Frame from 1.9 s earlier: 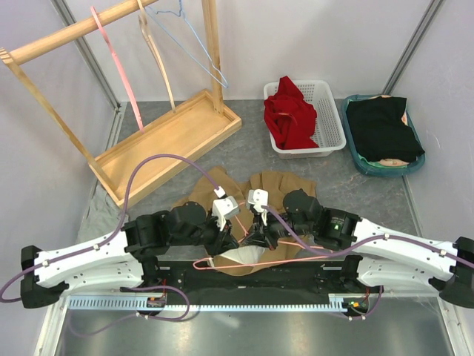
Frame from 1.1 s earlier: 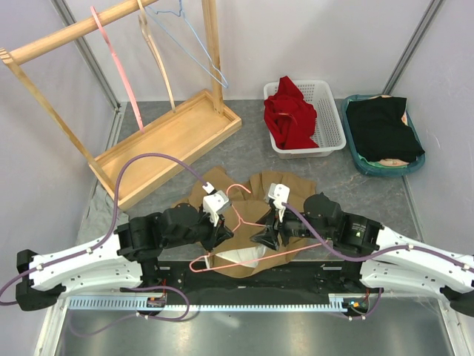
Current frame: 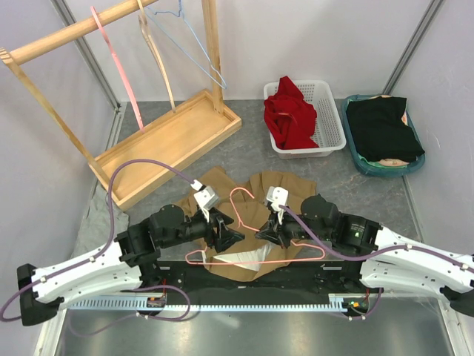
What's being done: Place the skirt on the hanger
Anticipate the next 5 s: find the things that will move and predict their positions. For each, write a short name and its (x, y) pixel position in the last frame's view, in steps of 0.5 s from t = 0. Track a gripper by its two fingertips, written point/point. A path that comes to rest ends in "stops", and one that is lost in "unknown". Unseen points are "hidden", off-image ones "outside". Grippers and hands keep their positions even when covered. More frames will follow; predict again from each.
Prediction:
brown pleated skirt: (247, 218) (247, 218) (247, 218) (247, 219) (247, 219) (248, 217) (243, 210) (237, 203) stops
pink wire hanger: (250, 239) (250, 240) (248, 238) (237, 223) (234, 199) (229, 195) (224, 199) (223, 202) (226, 199) stops
robot's left gripper: (234, 220)/(244, 235) (243, 213)/(247, 224) (246, 222)/(246, 226) (240, 206)/(240, 206) (235, 175)/(235, 175) (235, 168)/(235, 168) (222, 182)/(222, 182) (221, 179)/(221, 179) (226, 178)/(226, 178) stops
robot's right gripper: (256, 234)/(256, 234) (255, 236)/(255, 236) (254, 234)/(254, 234) (258, 218)/(276, 202) (269, 214)/(269, 214) (272, 248)/(272, 248) (286, 212)/(286, 212) (272, 184)/(272, 184) (278, 190)/(283, 189) (269, 200)/(276, 197) (267, 204)/(275, 201)

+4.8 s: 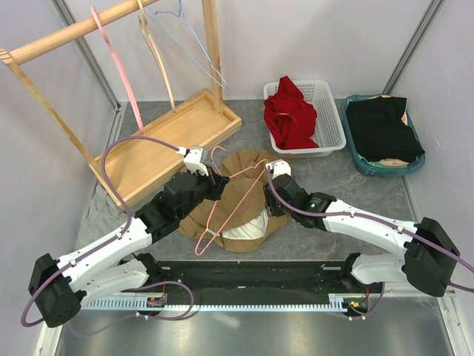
pink wire hanger: (228, 199) (228, 199) (228, 199) (228, 199) (228, 203) (228, 207) (231, 216) (232, 219) (230, 217) (231, 217) (234, 219)
robot's left gripper: (228, 177)/(228, 177) (228, 178)/(228, 178) (228, 178)/(228, 178) (228, 177)/(228, 177) (228, 177)/(228, 177) (225, 189)/(225, 189) (231, 204)/(231, 204) (231, 204)/(231, 204) (228, 201)/(228, 201) (230, 201)/(230, 201) (234, 204)/(234, 204)
robot's right gripper: (267, 205)/(275, 202) (268, 202)/(274, 200) (266, 199)/(270, 198) (267, 203)/(271, 202) (276, 198)/(276, 198) (296, 193)/(296, 193) (296, 187)/(296, 187) (293, 188)/(293, 188) (292, 189)/(292, 189) stops

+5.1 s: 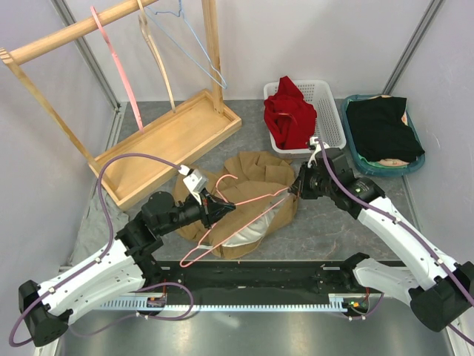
brown pleated skirt: (236, 204) (237, 204) (237, 204) (237, 205) (236, 205) (234, 204) (235, 212) (237, 216) (238, 215) (242, 219) (242, 220)
pink wire hanger: (235, 220) (238, 222) (240, 219) (241, 217) (239, 209) (239, 195) (240, 202) (243, 204) (248, 200) (249, 206) (222, 199)
robot's left gripper: (235, 205)/(235, 205) (240, 209)/(240, 209) (242, 206)/(242, 206) (241, 204)/(241, 204) (238, 198)/(238, 198) (245, 177)/(245, 177) (245, 190)/(245, 190) (242, 193)/(242, 193) (225, 189)/(234, 207) (219, 202)/(226, 213) (209, 209)/(209, 209)
robot's right gripper: (290, 189)/(290, 189) (287, 189)/(287, 189) (283, 195)/(283, 195) (277, 202)/(285, 199) (300, 180)/(314, 176) (264, 162)/(271, 146) (258, 192)/(256, 166) (245, 198)/(245, 193) (254, 196)/(254, 196) (257, 204)/(257, 204) (250, 206)/(253, 180)

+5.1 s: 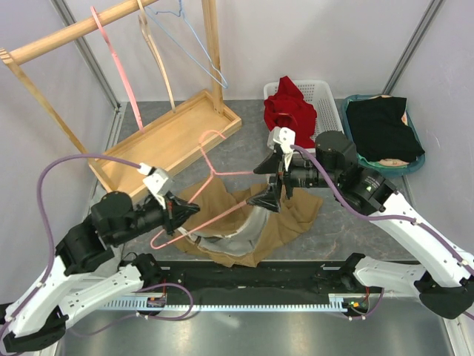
brown pleated skirt: (241, 220) (213, 216) (203, 210) (180, 196) (166, 187) (161, 183) (164, 189) (157, 180) (146, 159) (142, 160) (143, 165)
pink wire hanger: (214, 196) (171, 188) (150, 187) (121, 172) (110, 160) (118, 150) (126, 146) (107, 118) (93, 93) (83, 95) (87, 101)
pink plastic hanger: (120, 71) (120, 71) (119, 72) (119, 73) (121, 72) (123, 70) (128, 66) (128, 65) (122, 66) stops
robot's left gripper: (200, 206)/(200, 206) (160, 205)/(160, 205) (143, 201)/(143, 201) (120, 190)/(120, 190) (114, 151)/(114, 151) (118, 151)/(118, 151) (133, 157)/(133, 157) (114, 131)/(114, 131) (100, 100)/(100, 100) (96, 104)/(96, 104) (80, 121)/(107, 107)
robot's right gripper: (247, 200)/(254, 172) (253, 193)/(267, 172) (253, 204)/(268, 187) (251, 204)/(266, 188) (249, 203)/(264, 188) (249, 204)/(264, 190) (249, 204)/(264, 190) (249, 204)/(264, 190) (247, 206)/(262, 192) (246, 207)/(262, 193) (250, 202)/(268, 190)

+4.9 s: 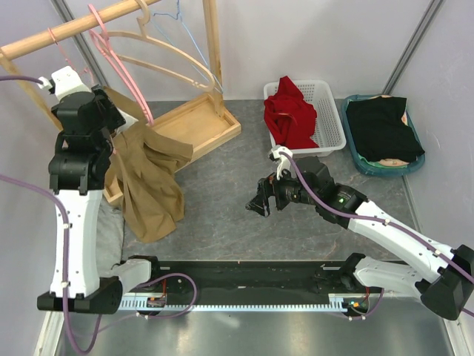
red skirt: (290, 117) (290, 117) (290, 117) (290, 117) (300, 105) (300, 137) (283, 180) (274, 198) stops
robot's left gripper: (87, 119)/(109, 108) (98, 132)/(128, 127) (174, 164)/(189, 170) (183, 172)/(196, 176) (182, 173)/(195, 178) (178, 171)/(193, 175) (181, 178)/(195, 181) (184, 186)/(197, 187) (210, 201)/(222, 203) (229, 210)/(244, 214) (235, 204)/(252, 209)
robot's right gripper: (247, 205)/(264, 192) (269, 167)/(294, 163) (288, 135)/(311, 137) (291, 128)/(294, 128) (309, 74)/(309, 74) (326, 56)/(326, 56) (250, 179)/(250, 179) (230, 209)/(245, 200) (260, 204)/(279, 198) (278, 209)/(298, 206) (279, 208)/(300, 207)

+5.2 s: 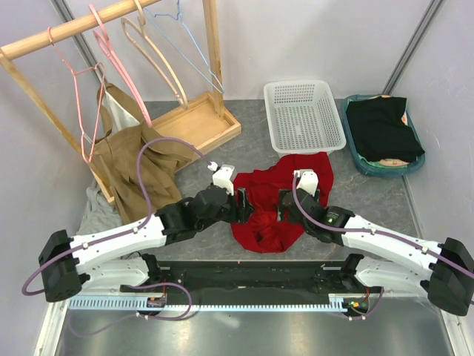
red skirt: (276, 200) (275, 199) (274, 198) (268, 194) (255, 187) (246, 201) (245, 224) stops
robot's left gripper: (238, 204)/(253, 208) (239, 203)/(240, 203) (231, 206)/(231, 206) (229, 205)/(229, 205) (216, 172)/(216, 172) (205, 163)/(205, 163) (212, 214)/(212, 214) (204, 200)/(222, 204) (143, 139)/(168, 136) (133, 115)/(156, 108) (142, 106)/(142, 106)
robot's right gripper: (280, 208)/(300, 207) (289, 206)/(298, 206) (293, 208)/(298, 208) (290, 206)/(290, 206) (298, 169)/(298, 169) (293, 170)/(293, 170) (286, 212)/(286, 212) (266, 192)/(286, 185) (262, 192)/(282, 185) (257, 195)/(276, 188) (257, 198)/(275, 191)

